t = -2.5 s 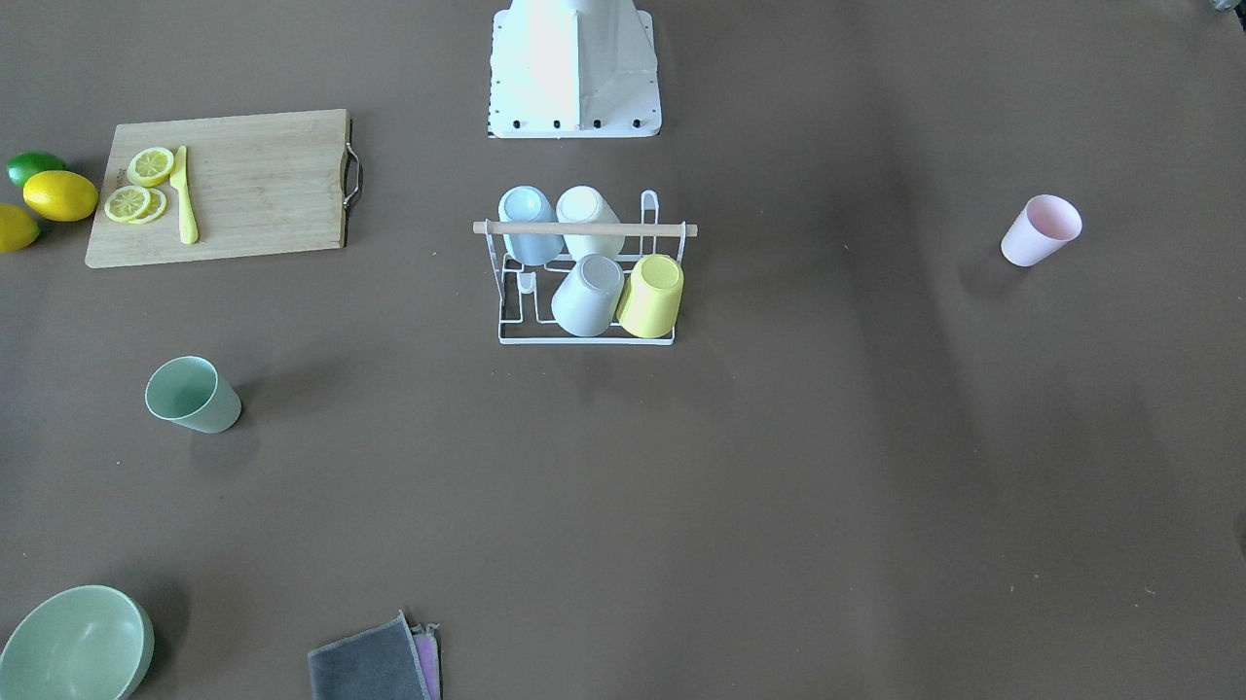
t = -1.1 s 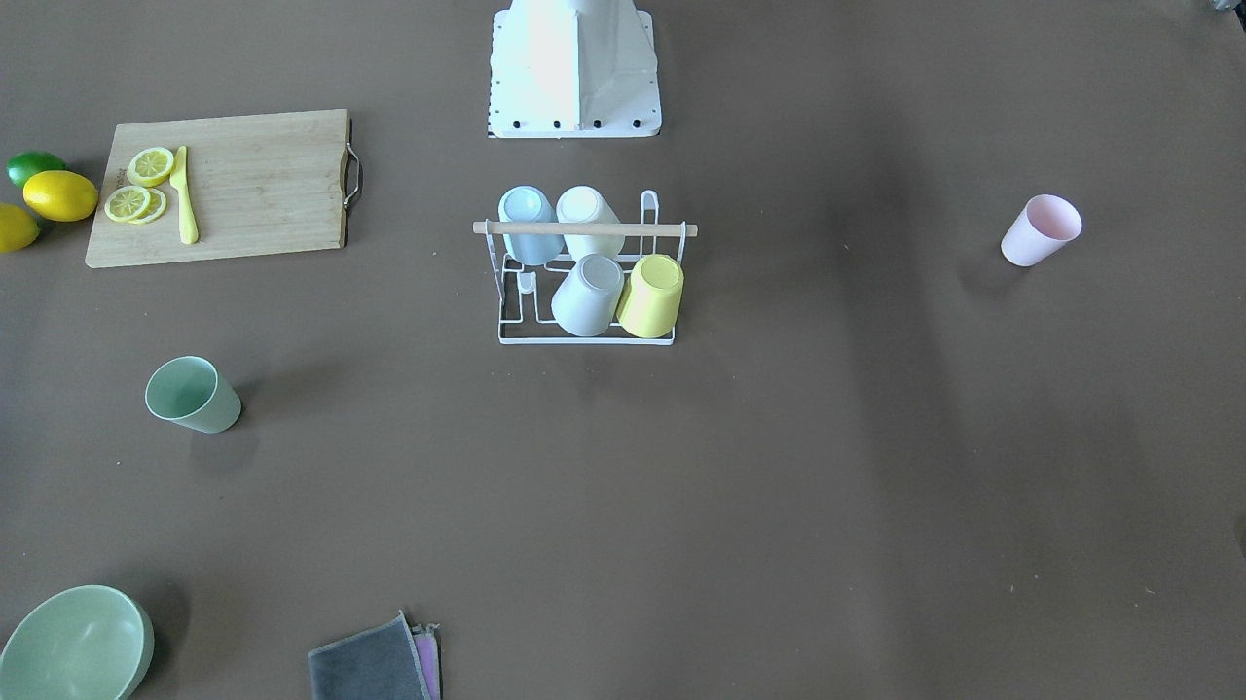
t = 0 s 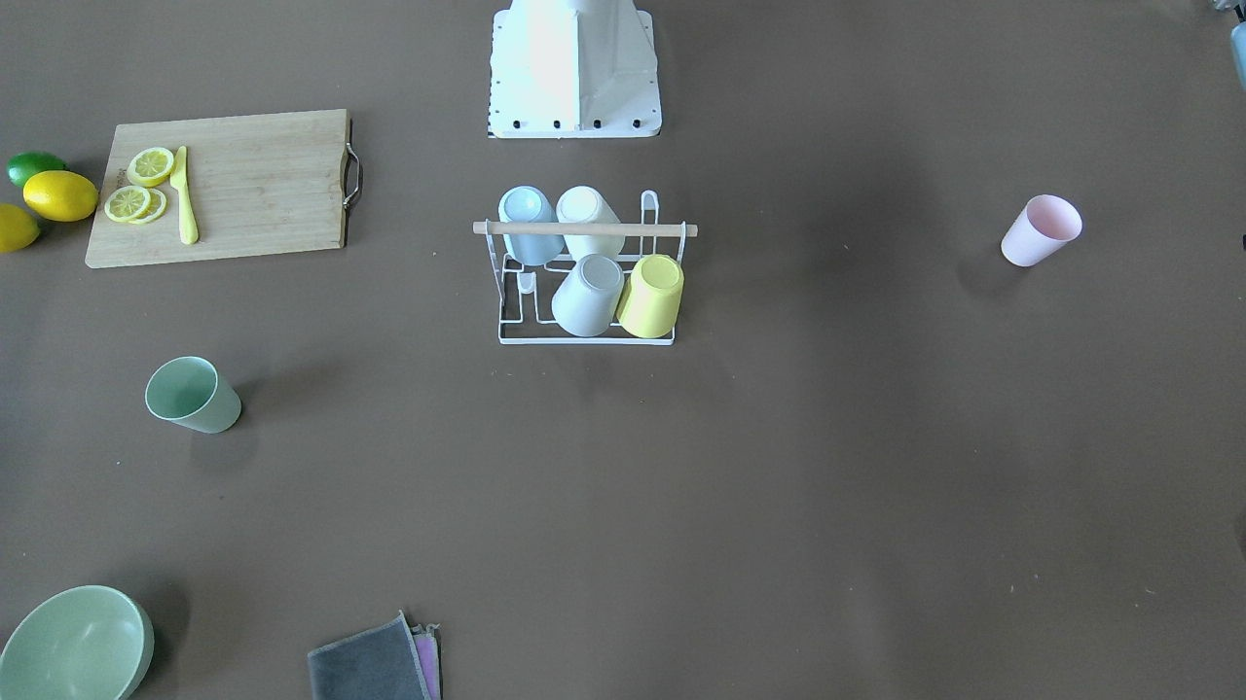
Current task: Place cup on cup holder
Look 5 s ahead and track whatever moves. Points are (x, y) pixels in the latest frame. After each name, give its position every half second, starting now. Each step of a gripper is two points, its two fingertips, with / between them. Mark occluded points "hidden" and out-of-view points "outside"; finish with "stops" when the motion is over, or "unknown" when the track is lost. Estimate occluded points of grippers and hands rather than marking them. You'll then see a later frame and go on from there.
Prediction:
robot's left gripper: outside outside/(1202, 259) outside/(1201, 256) (1234, 282)/(1154, 241) (1160, 274)/(1107, 221) (1104, 273)/(1073, 215) (1055, 266)/(1034, 208) (1050, 262)/(1023, 207) (1057, 258)/(1027, 205) stops
robot's right gripper: outside outside outside outside outside (112, 353)/(25, 376) (177, 402)/(91, 430) (190, 428)/(102, 462) (220, 433)/(134, 468) (239, 402)/(159, 446) (242, 377)/(167, 422)

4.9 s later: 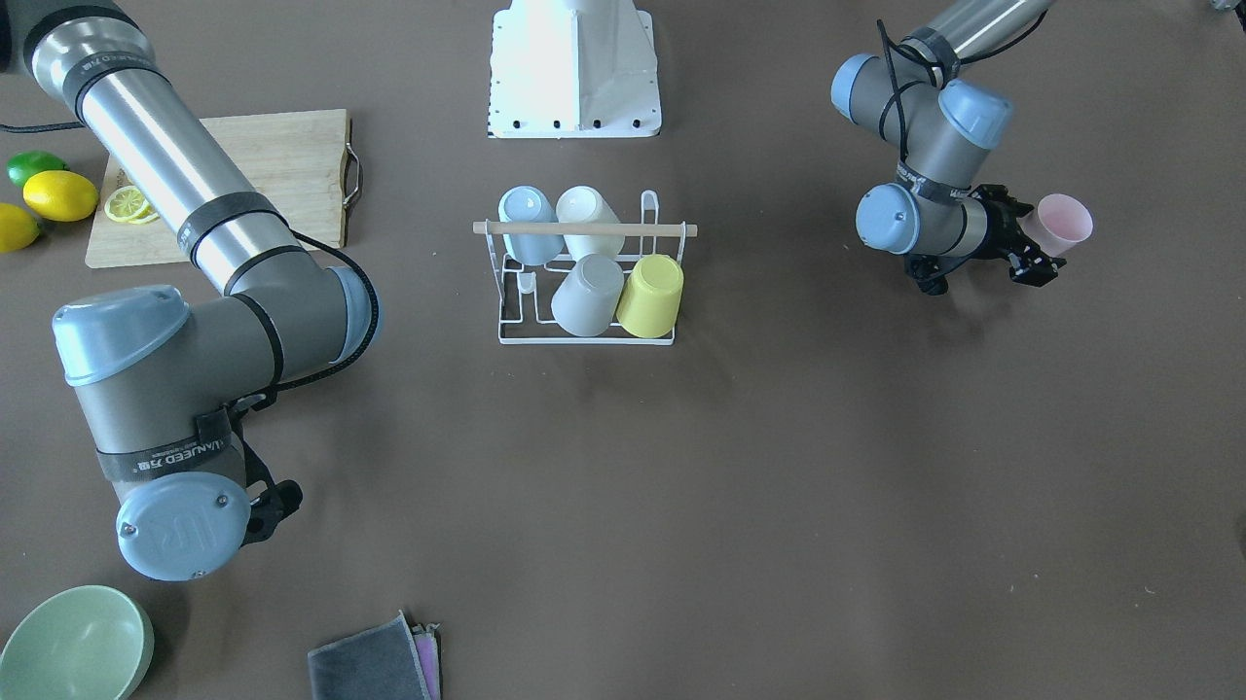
pink cup: (1051, 229) (1051, 228) (1052, 227) (1056, 226) (1060, 224) (1068, 223) (1081, 223) (1095, 222) (1108, 240) (1122, 268) (1118, 291)
robot's left gripper: (1059, 262)/(1030, 212) (1064, 255)/(1034, 206) (1074, 251)/(1043, 203) (1078, 251)/(1048, 204) (1083, 248)/(1052, 201) (1092, 244)/(1062, 199) (1090, 236)/(1068, 201) (1112, 234)/(1089, 198) (1159, 268)/(1129, 230) (1169, 304)/(1133, 264) (1164, 315)/(1124, 274)
robot's right gripper: (241, 380)/(165, 425) (244, 373)/(173, 422) (238, 369)/(172, 421) (241, 364)/(177, 416) (224, 369)/(164, 425) (226, 372)/(169, 429) (222, 373)/(169, 432) (219, 373)/(170, 434) (217, 364)/(168, 424) (215, 355)/(166, 416) (212, 353)/(163, 413)

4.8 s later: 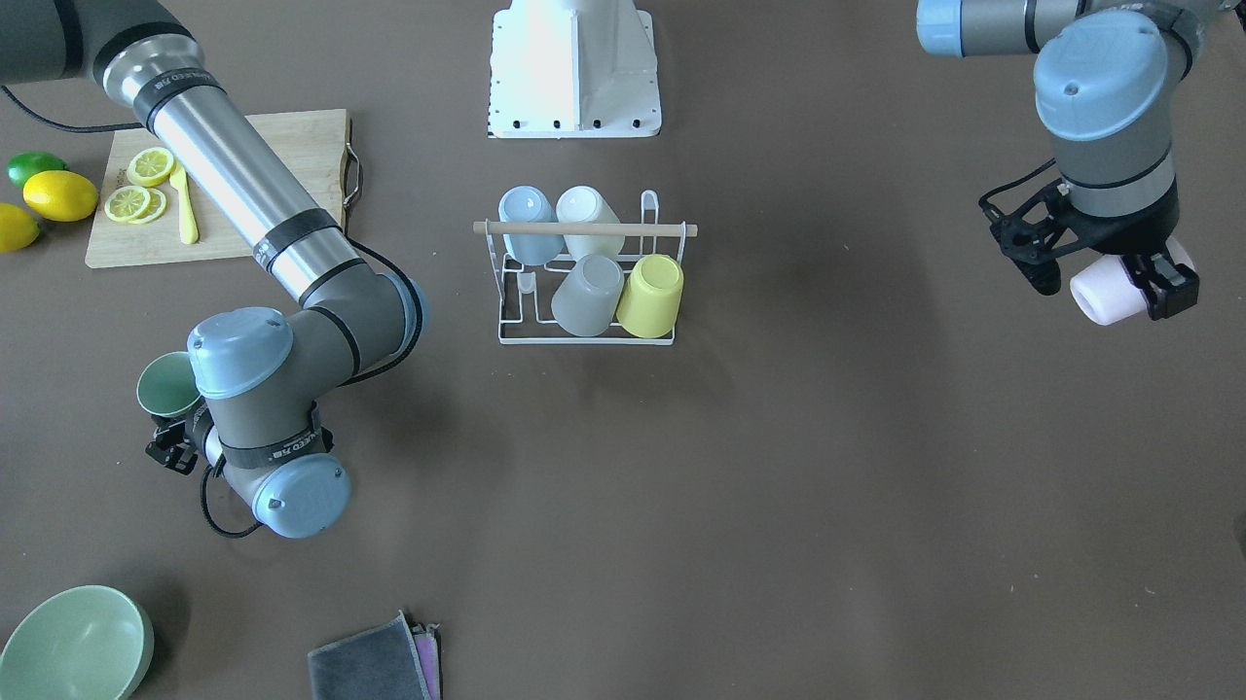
pink cup: (1129, 284) (1104, 299) (1057, 308) (971, 305) (884, 302) (831, 257) (797, 188) (744, 124) (673, 76) (665, 119) (657, 161)
mint green cup: (183, 391) (185, 387) (199, 389) (234, 401) (268, 412) (306, 418) (346, 422) (359, 430) (345, 443) (391, 441) (438, 440)
robot's left gripper: (1162, 311)/(1124, 270) (1151, 327)/(1109, 288) (1109, 358)/(1068, 320) (1024, 410)/(983, 374) (913, 373)/(881, 336) (833, 306)/(807, 270) (805, 242)/(780, 209) (731, 142)/(715, 110) (648, 109)/(639, 75) (632, 155)/(616, 120) (645, 199)/(624, 163)
robot's right gripper: (212, 354)/(163, 414) (211, 353)/(164, 411) (204, 359)/(167, 406) (189, 356)/(153, 406) (251, 369)/(214, 422) (350, 388)/(319, 446) (389, 387)/(359, 451) (381, 388)/(353, 456) (360, 413)/(330, 482) (369, 456)/(338, 524) (464, 420)/(433, 486)

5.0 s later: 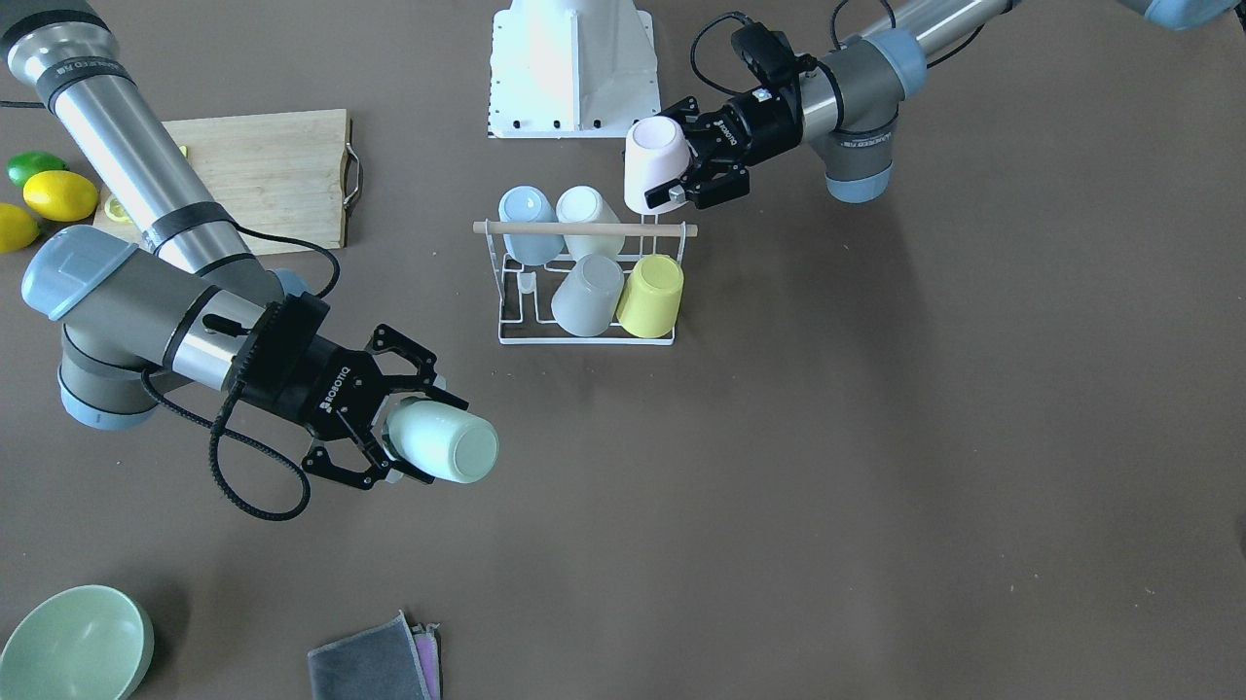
pink cup: (656, 165) (651, 168) (648, 173) (648, 183) (648, 198) (648, 218) stops
mint green cup: (442, 439) (488, 357) (519, 296) (523, 269) (526, 255) (525, 255) (523, 257) (520, 259) (518, 262) (522, 278) (525, 294)
robot's left gripper: (645, 201)/(624, 165) (638, 204)/(618, 168) (637, 206)/(618, 170) (635, 207)/(616, 171) (642, 205)/(616, 155) (642, 204)/(616, 155) (644, 205)/(618, 155) (665, 205)/(637, 157) (721, 214)/(685, 168) (798, 255)/(752, 215) (863, 277)/(813, 241)
robot's right gripper: (467, 414)/(436, 480) (496, 347)/(470, 415) (559, 255)/(546, 317) (544, 239)/(534, 296) (546, 234)/(537, 290) (541, 237)/(532, 293) (539, 240)/(530, 296) (537, 241)/(528, 297) (534, 243)/(525, 299) (524, 236)/(511, 308) (480, 246)/(467, 320)

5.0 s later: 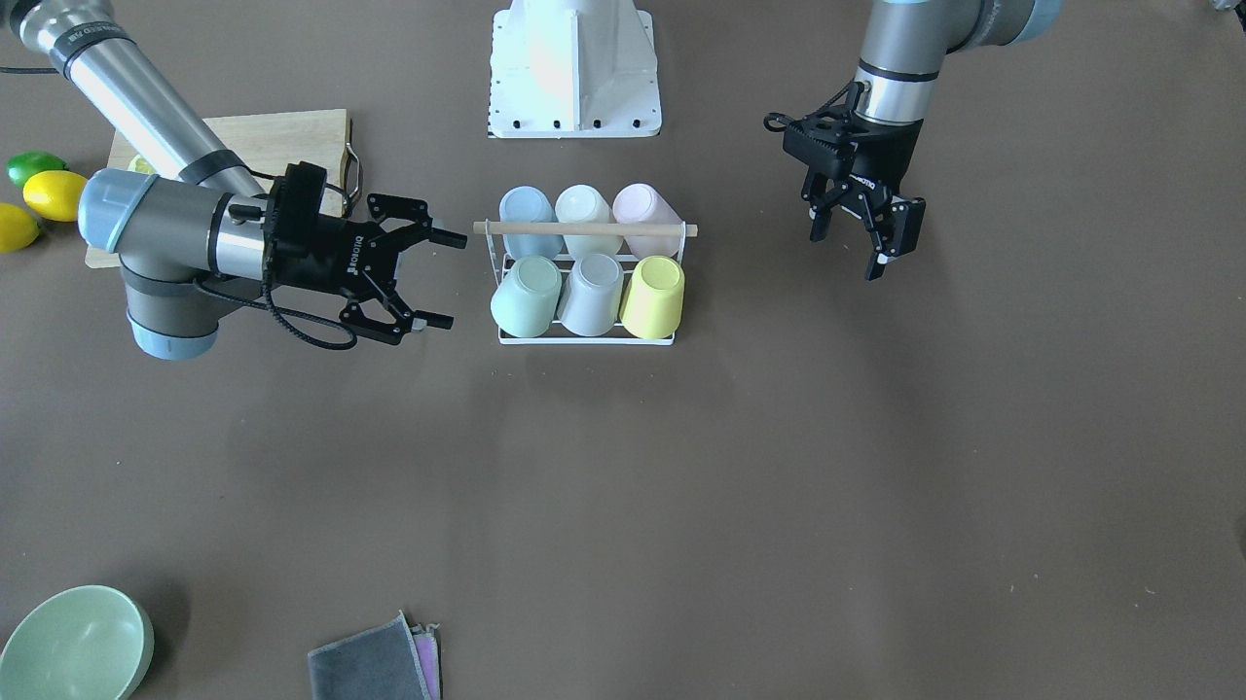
robot's left gripper: (869, 278)/(819, 243) (937, 279)/(880, 242) (1101, 287)/(1024, 258) outside/(1200, 245) outside outside outside outside outside outside outside
robot's right gripper: (470, 249)/(457, 323) (346, 308)/(320, 384) (234, 365)/(188, 433) (114, 385)/(54, 437) (12, 390)/outside outside outside outside outside outside outside

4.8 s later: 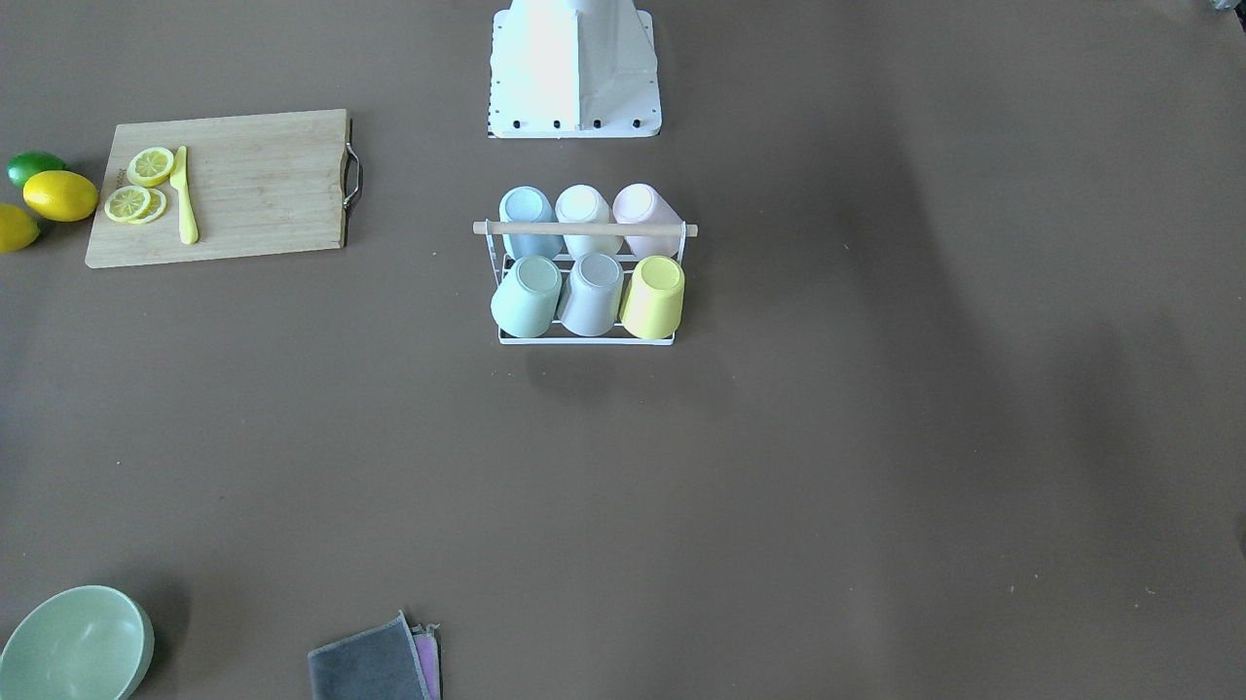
robot's left gripper: outside outside outside outside outside outside outside outside stops

